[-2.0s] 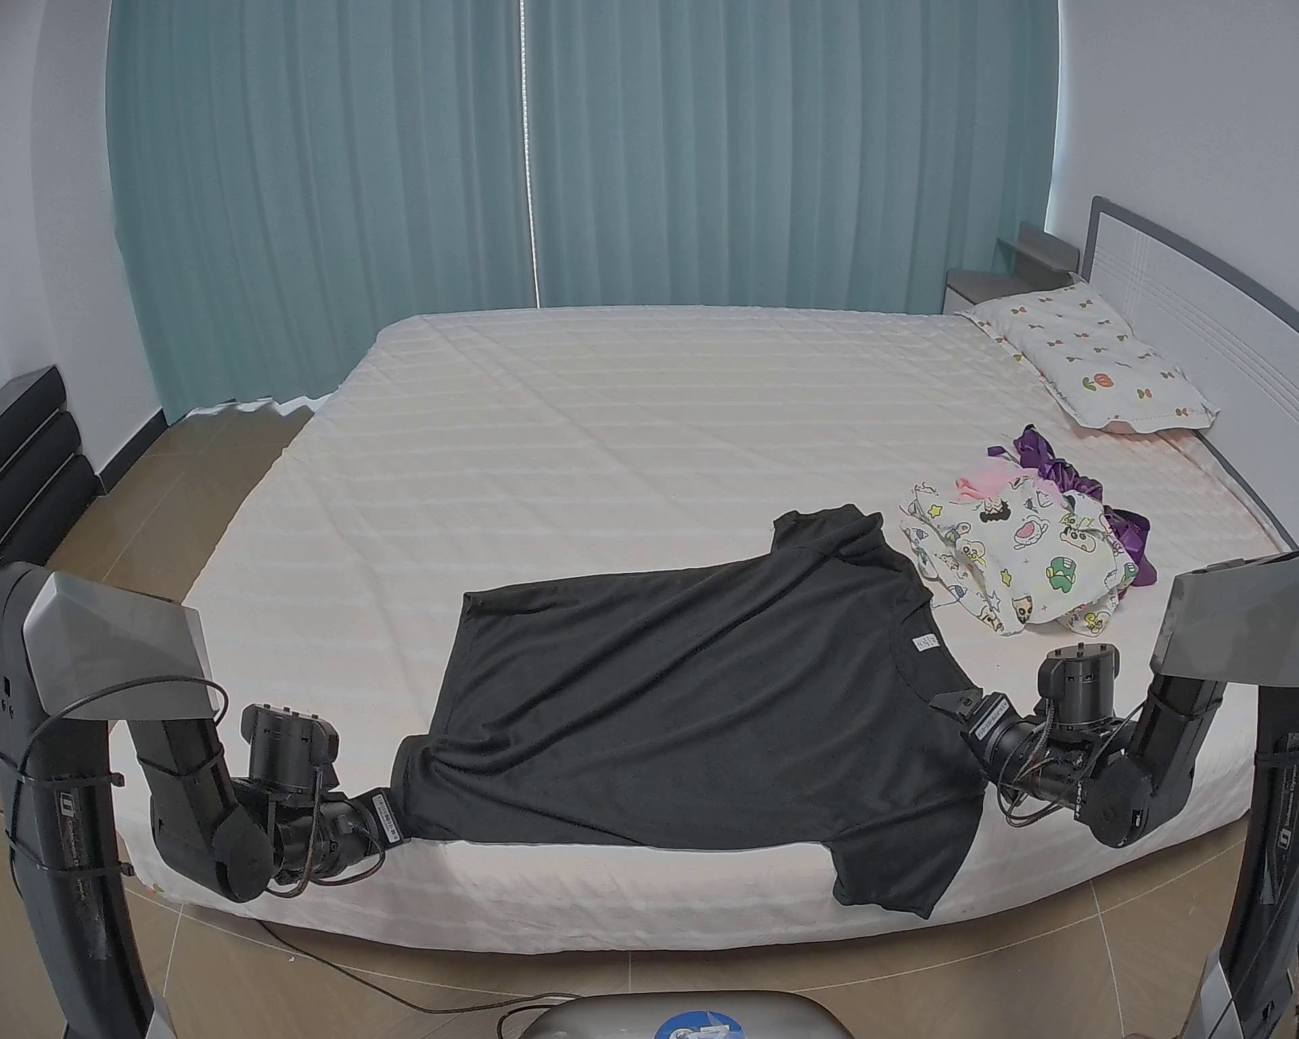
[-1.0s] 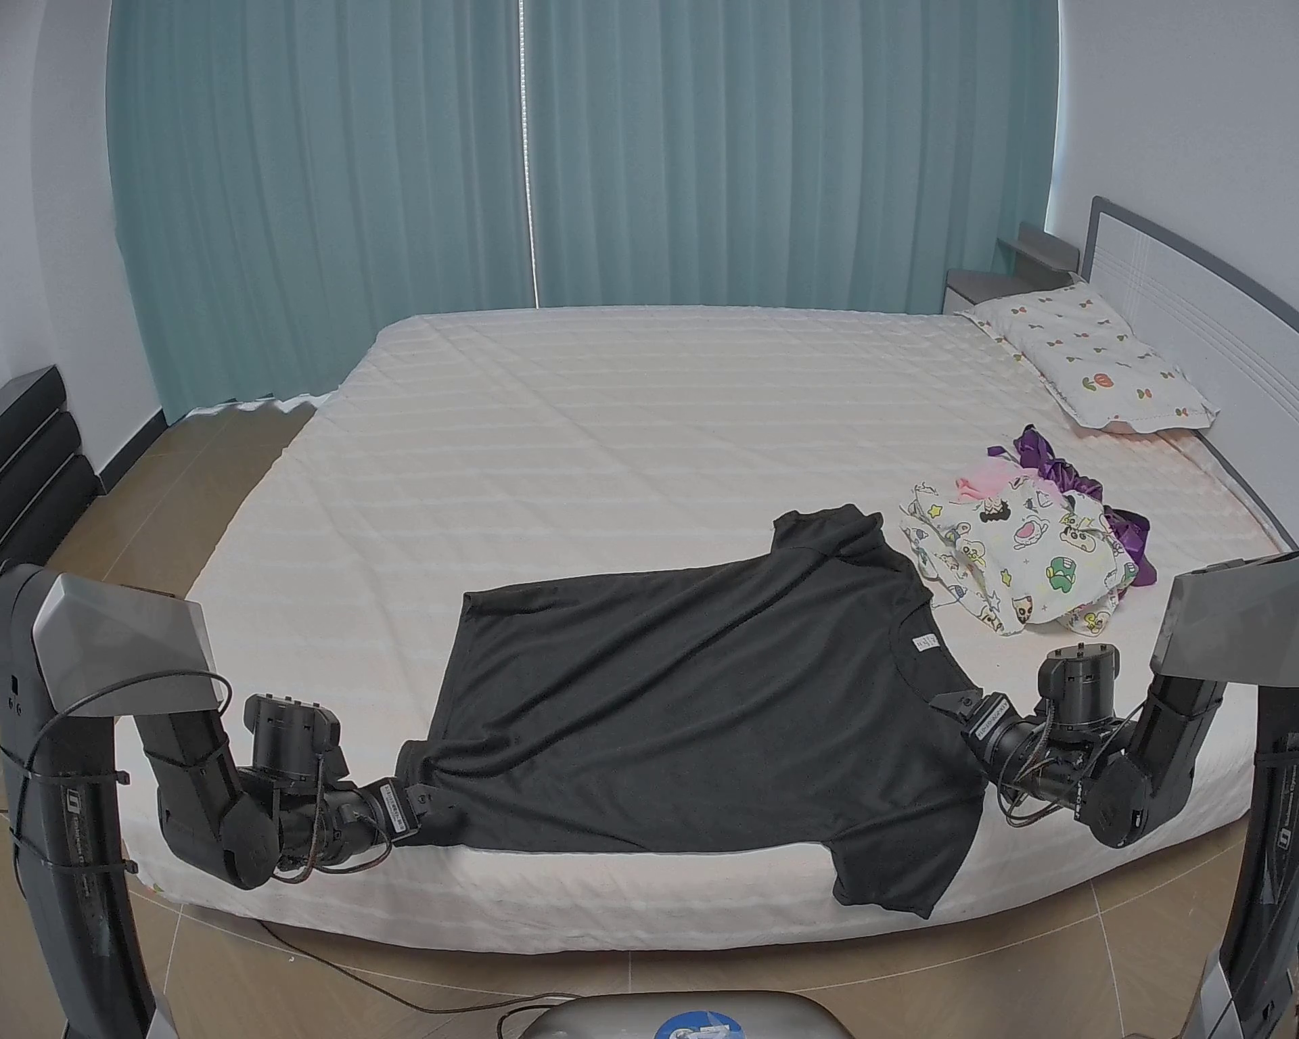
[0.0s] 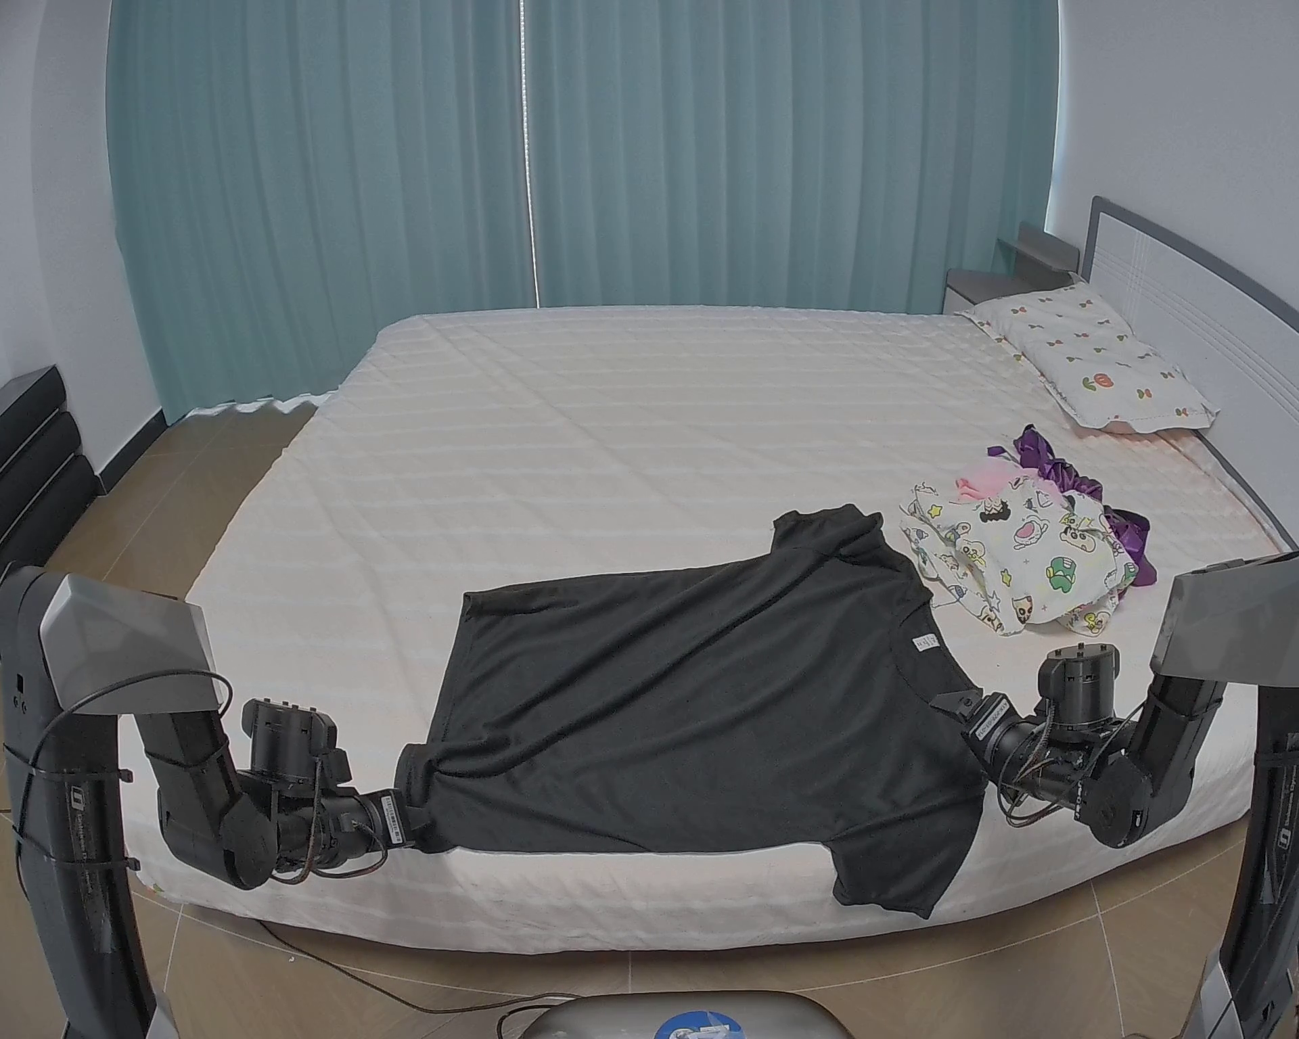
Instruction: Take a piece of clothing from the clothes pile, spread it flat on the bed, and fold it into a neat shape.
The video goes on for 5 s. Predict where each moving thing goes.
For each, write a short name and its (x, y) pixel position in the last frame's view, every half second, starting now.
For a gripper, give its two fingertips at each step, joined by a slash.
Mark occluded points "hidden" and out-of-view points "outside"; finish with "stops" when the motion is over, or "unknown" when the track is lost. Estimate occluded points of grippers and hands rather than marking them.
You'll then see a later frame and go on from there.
black T-shirt: (727, 710) (727, 710) (727, 710) (728, 709) (729, 708) (730, 708) (730, 704) (729, 692) (728, 686) stops
robot's left gripper: (390, 822)/(435, 813) (395, 825)/(471, 813) (415, 832)/(420, 831) (405, 795)/(409, 792) (412, 776)/(415, 772) stops
robot's right gripper: (938, 698)/(980, 758) (939, 698)/(980, 759) (937, 701)/(979, 761) (927, 713)/(982, 760) (935, 700)/(994, 737) (936, 736)/(994, 767) (926, 749)/(972, 770) (954, 683)/(957, 685) (944, 660)/(955, 670) (952, 677)/(1000, 720) (920, 772)/(977, 798)

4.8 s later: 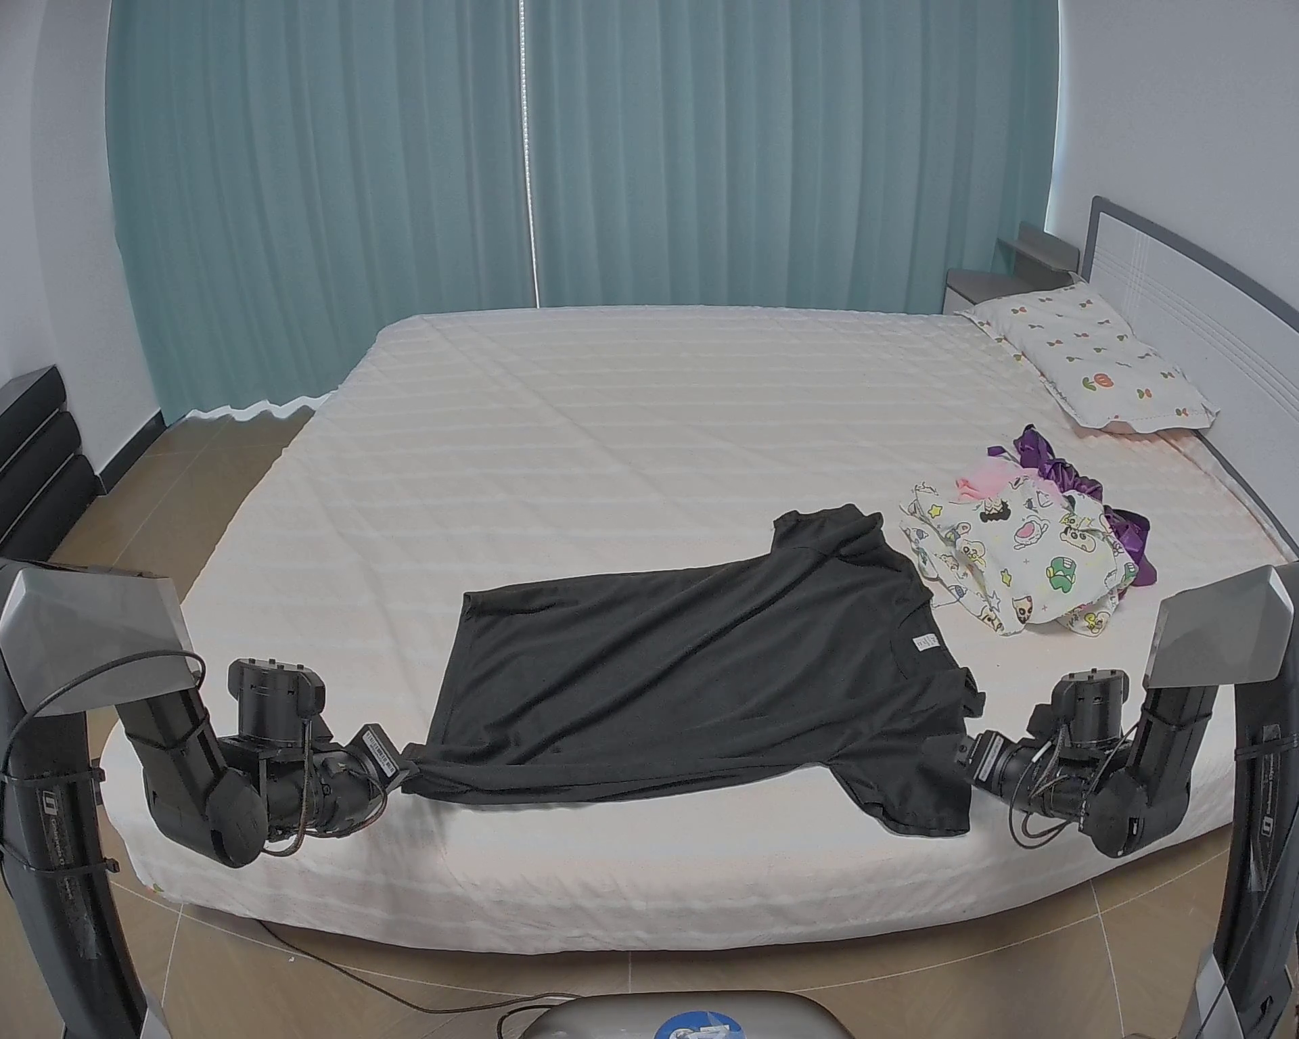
black T-shirt: (727, 682) (727, 682) (727, 682) (727, 683) (726, 689) (723, 690) (718, 691) (707, 708) (691, 730) (698, 717) (711, 697)
robot's left gripper: (414, 771)/(417, 768) (415, 771)/(418, 768) (414, 771)/(418, 767) (415, 771)/(418, 768) (409, 783)/(412, 780) (388, 787)/(392, 784) (385, 813)/(390, 811) (380, 858)/(385, 857) (372, 903)/(377, 902) (382, 850)/(387, 848) (381, 738)/(385, 734)
robot's right gripper: (928, 747)/(982, 778) (916, 780)/(975, 804) (910, 788)/(971, 811) (942, 817)/(947, 818) (967, 823)/(971, 824) (1020, 749)/(1023, 750) (1032, 742)/(1035, 744) (1034, 790)/(1037, 791) (1053, 814)/(1057, 814) (1053, 752)/(1056, 754) (1027, 662)/(1029, 665)

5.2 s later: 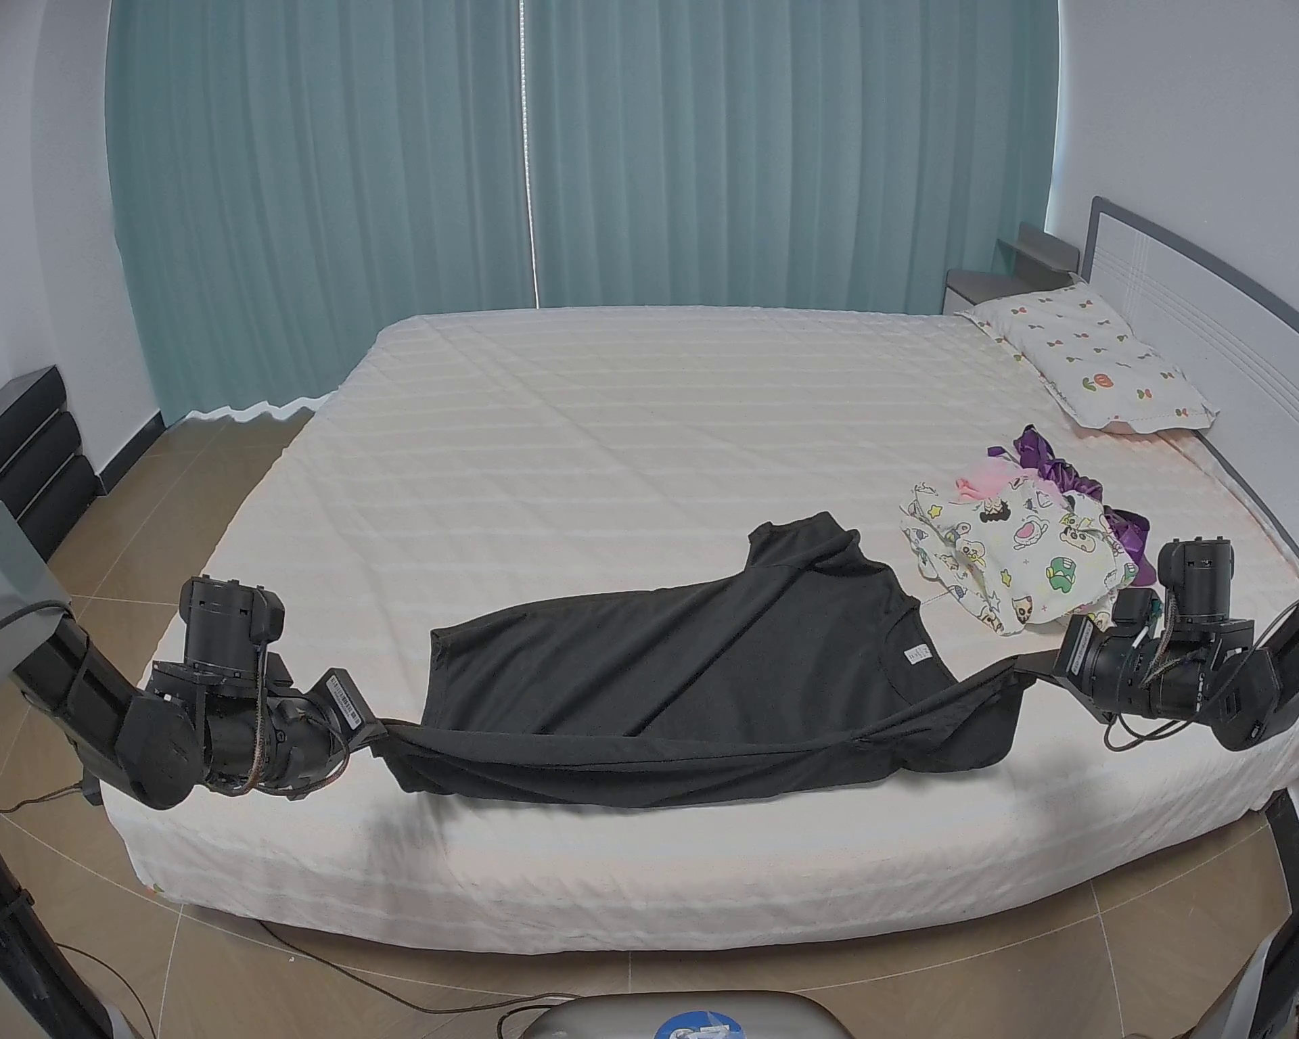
black T-shirt: (717, 690) (712, 690) (712, 690) (712, 690) (712, 690) (712, 690) (712, 700) (716, 734) (718, 755) stops
robot's left gripper: (379, 733)/(383, 729) (385, 719)/(389, 715) (408, 708)/(412, 704) (400, 737)/(442, 698) (363, 781)/(422, 716) (396, 809)/(451, 735) stops
robot's right gripper: (1022, 656)/(1025, 659) (1004, 630)/(1007, 632) (971, 625)/(974, 628) (959, 643)/(962, 645) (964, 672)/(967, 675) (949, 694)/(1006, 737) (972, 684)/(1025, 729) (966, 695)/(1020, 740) (931, 722)/(984, 763) (931, 730)/(985, 770) (937, 734)/(993, 770)

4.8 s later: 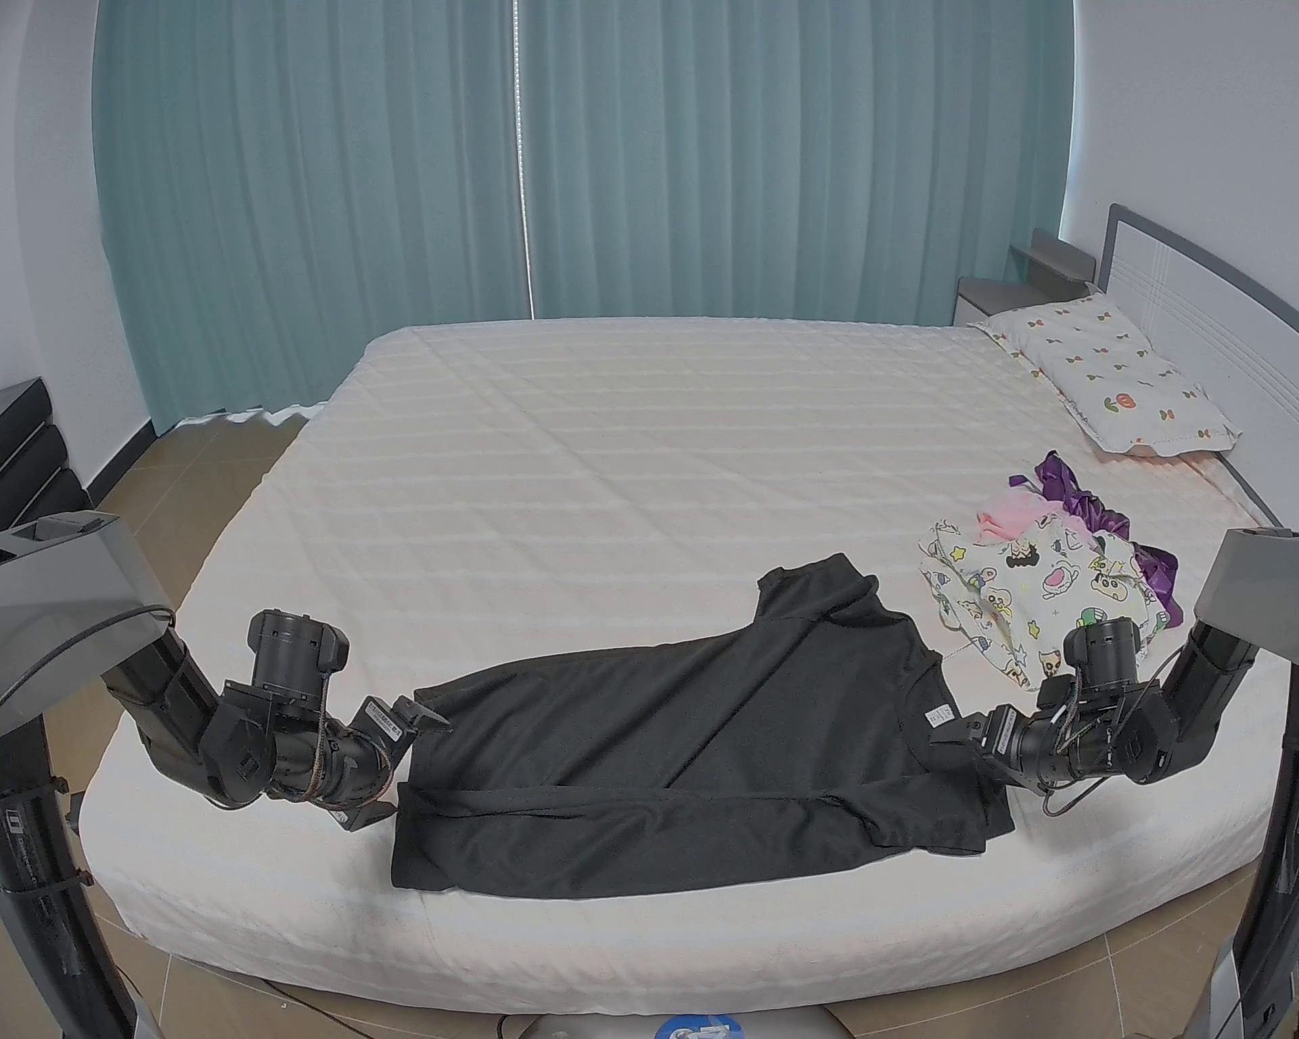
robot's left gripper: (397, 805)/(448, 727) (397, 805)/(448, 727) (397, 805)/(448, 726) (397, 805)/(447, 727) (397, 805)/(447, 727) (397, 799)/(447, 721) (400, 808)/(463, 744) (414, 810)/(473, 761) (412, 792)/(416, 789) (407, 787)/(410, 783) (407, 778)/(411, 774)
robot's right gripper: (936, 733)/(991, 769) (931, 744)/(987, 777) (936, 756)/(983, 779) (967, 753)/(970, 755) (982, 715)/(984, 717) (953, 703)/(1002, 740) (950, 704)/(1001, 742) (949, 705)/(1001, 742) (948, 707)/(1001, 744) (940, 689)/(991, 725) (905, 703)/(958, 733)

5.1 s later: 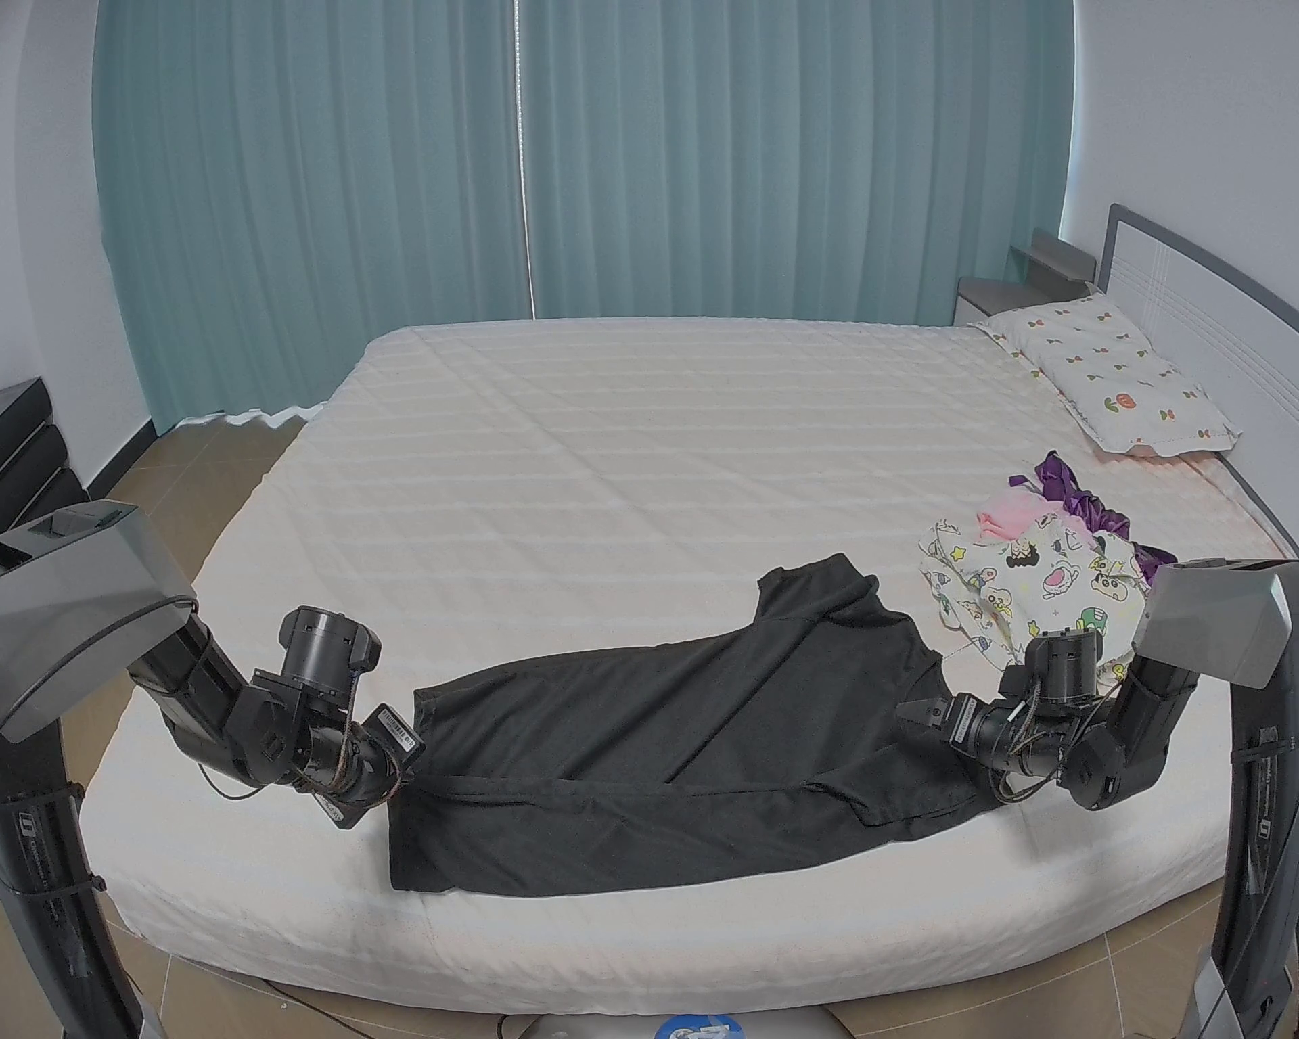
robot's left gripper: (408, 778)/(411, 774) (408, 780)/(411, 776) (405, 780)/(409, 776) (403, 781)/(406, 778) (387, 792)/(391, 789) (375, 841)/(380, 837) (366, 884)/(371, 882) (374, 825)/(378, 822) (385, 817)/(388, 814) (388, 813)/(392, 810) (396, 811)/(400, 808)
robot's right gripper: (901, 706)/(955, 735) (900, 713)/(958, 737) (936, 727)/(939, 728) (957, 721)/(959, 723) (999, 709)/(1001, 711) (1023, 719)/(1024, 720) (1031, 745)/(1032, 746) (1016, 741)/(1017, 741) (993, 728)/(994, 729) (975, 724)/(977, 725) (970, 720)/(973, 721)

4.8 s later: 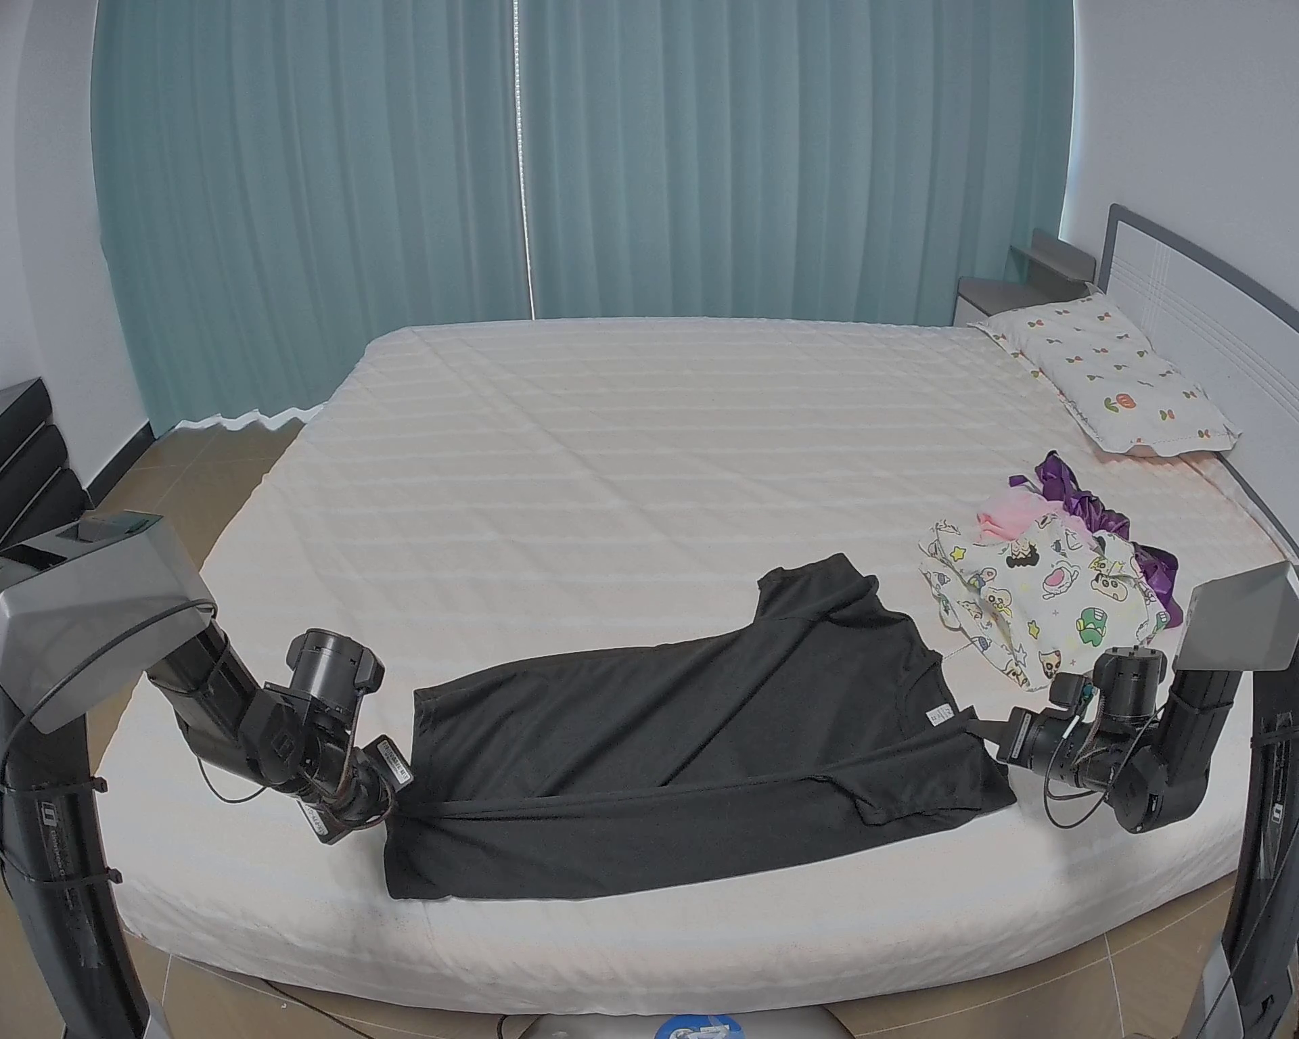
black T-shirt: (712, 753) (712, 753) (712, 753) (710, 752) (703, 752) (693, 753) (684, 755) stops
robot's left gripper: (390, 807)/(395, 804) (395, 818)/(415, 805) (378, 837)/(444, 778) (377, 831)/(440, 766) (376, 833)/(440, 768) (373, 821)/(433, 752) (357, 774)/(414, 701) (387, 676)/(445, 611) (375, 695)/(431, 639) (382, 703)/(438, 648) (401, 705)/(457, 651)
robot's right gripper: (974, 719)/(976, 720) (958, 725)/(971, 729) (952, 697)/(997, 725) (964, 674)/(1005, 707) (962, 676)/(1004, 710) (960, 682)/(1004, 716) (953, 687)/(999, 720) (947, 689)/(994, 722) (931, 697)/(980, 728) stops

